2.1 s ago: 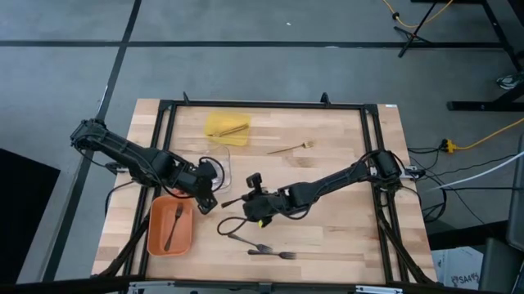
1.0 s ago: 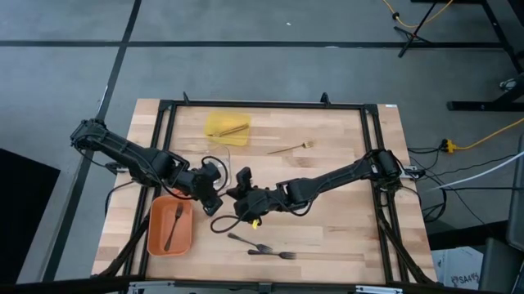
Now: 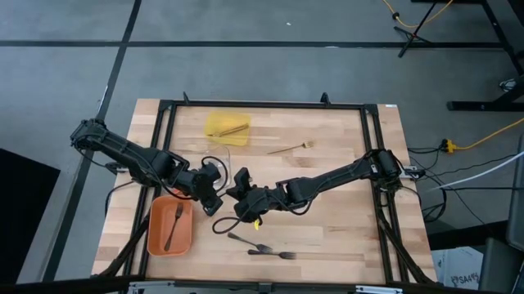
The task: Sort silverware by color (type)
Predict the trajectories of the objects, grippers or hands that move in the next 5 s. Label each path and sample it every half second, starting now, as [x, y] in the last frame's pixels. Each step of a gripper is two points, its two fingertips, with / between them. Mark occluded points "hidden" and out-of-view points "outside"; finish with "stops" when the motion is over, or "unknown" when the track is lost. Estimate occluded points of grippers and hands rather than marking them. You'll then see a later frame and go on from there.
dark gray fork: [224, 194] [224, 194] [214, 202] [188, 217] [172, 223] hidden hidden hidden hidden hidden hidden
robot's left gripper: [219, 200]/[219, 200] [219, 200]/[219, 200] [210, 207]/[210, 208] [175, 228]/[175, 228] [155, 230]/[155, 230] [162, 232]/[162, 232] [166, 233]/[166, 233] [166, 233]/[167, 233] [167, 235]/[168, 236] stops
robot's right gripper: [228, 193]/[228, 193] [228, 194]/[227, 191] [232, 196]/[230, 192] [241, 195]/[239, 191] stops

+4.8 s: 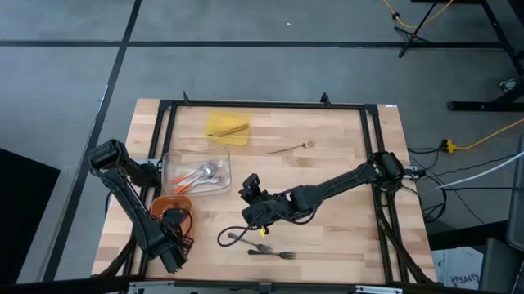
dark gray fork: [251, 243] [251, 243] [251, 243] [251, 243] [251, 243] [251, 243] [250, 243] [250, 243] [247, 244] [245, 247] [226, 230]
robot's left gripper: [166, 235]/[170, 237] [165, 236]/[168, 238] [212, 233]/[214, 236] [241, 232]/[241, 237] [247, 239]/[246, 243] [251, 241]/[250, 245] [250, 241]/[250, 242] [249, 241]/[249, 241] [247, 245]/[247, 245] [246, 247]/[246, 247] [227, 230]/[227, 230]
robot's right gripper: [241, 195]/[240, 191] [242, 195]/[240, 191] [254, 189]/[253, 185] [268, 184]/[267, 180] [268, 188]/[267, 184] [266, 190]/[264, 185] [266, 190]/[264, 185] [263, 190]/[262, 186] [264, 190]/[263, 185] stops

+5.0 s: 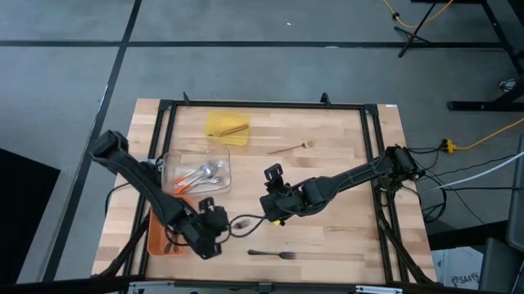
dark gray fork: [226, 230] [196, 220] [170, 219] hidden hidden [176, 229] [176, 229] [177, 229] hidden hidden hidden
robot's left gripper: [227, 230]/[227, 230] [194, 221]/[194, 221] [171, 224]/[171, 224] [172, 224]/[172, 224] [175, 226]/[175, 226] [177, 227]/[177, 227] [176, 227]/[177, 227] [175, 226]/[179, 228] [173, 227]/[177, 230] [181, 227]/[184, 231] [207, 206]/[209, 210]
robot's right gripper: [267, 188]/[266, 183] [267, 188]/[266, 183] [267, 188]/[266, 184] [267, 188]/[266, 184] [267, 188]/[265, 184] [266, 188]/[264, 184] [266, 188]/[264, 184] [266, 188]/[264, 184] [266, 195]/[264, 191] [268, 186]/[266, 182] [280, 159]/[279, 154]

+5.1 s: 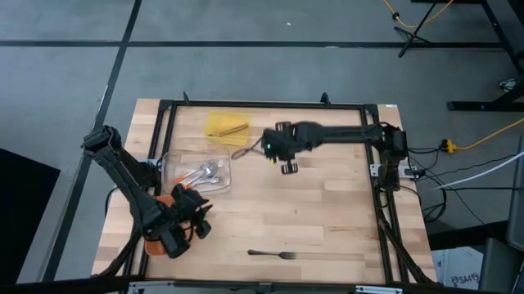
gold utensil: [292, 148] [292, 148] [292, 148] [292, 148] [292, 148] [292, 147] [291, 147] [284, 141] [266, 123] [241, 108] [237, 104]
robot's left gripper: [210, 201]/[213, 205] [215, 189]/[218, 193] [216, 185]/[220, 188] [216, 185]/[220, 188] [217, 185]/[220, 188] [217, 185]/[221, 189] [217, 186]/[221, 189] [217, 186]/[221, 189] [220, 177]/[224, 180] [218, 138]/[223, 139] [222, 120]/[227, 122]
robot's right gripper: [281, 153]/[280, 149] [292, 147]/[292, 143] [295, 149]/[294, 145] [292, 148]/[291, 144] [291, 149]/[290, 145] [291, 148]/[291, 147] [289, 147]/[289, 147] [283, 143]/[283, 142] [266, 123]/[266, 123] [240, 110]/[240, 110] [235, 107]/[235, 107]

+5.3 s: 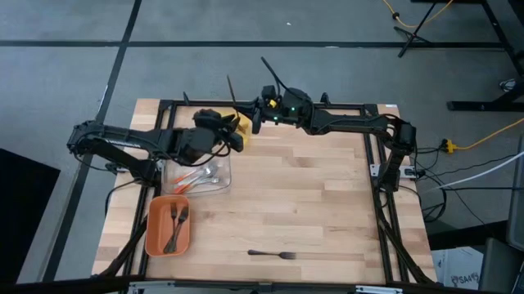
robot's right gripper: [235, 105]/[235, 105] [234, 105]/[234, 105] [234, 107]/[234, 107] [235, 108]/[235, 108] [235, 110]/[235, 110] [234, 109]/[234, 109] [234, 107]/[234, 107] [233, 108]/[233, 108] [233, 110]/[233, 110] [232, 110]/[233, 110] [234, 117]/[236, 114]

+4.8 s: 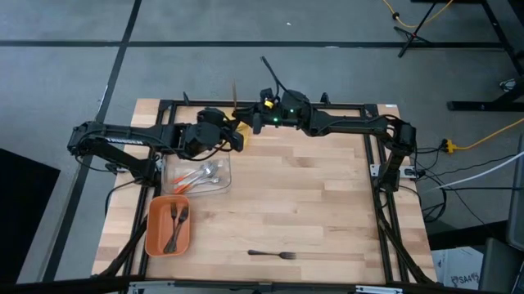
gold utensil: [236, 107] [241, 112] [241, 114] [243, 114] [239, 115] [230, 116] [226, 116] [227, 115] [224, 117] [225, 122] [228, 124]
robot's left gripper: [239, 120]/[239, 121] [240, 127]/[240, 127] [239, 130]/[240, 131] [239, 131]/[239, 132] [235, 124]/[236, 125] [228, 123]/[228, 123] [220, 125]/[220, 125] [225, 119]/[225, 119] [221, 120]/[221, 120] [223, 124]/[223, 125] [222, 128]/[222, 129]
robot's right gripper: [232, 113]/[234, 111] [238, 115]/[240, 112] [247, 99]/[248, 97] [261, 88]/[264, 88] [260, 117]/[262, 114] [248, 155]/[249, 151] [246, 174]/[246, 168] [245, 178]/[246, 173] stops

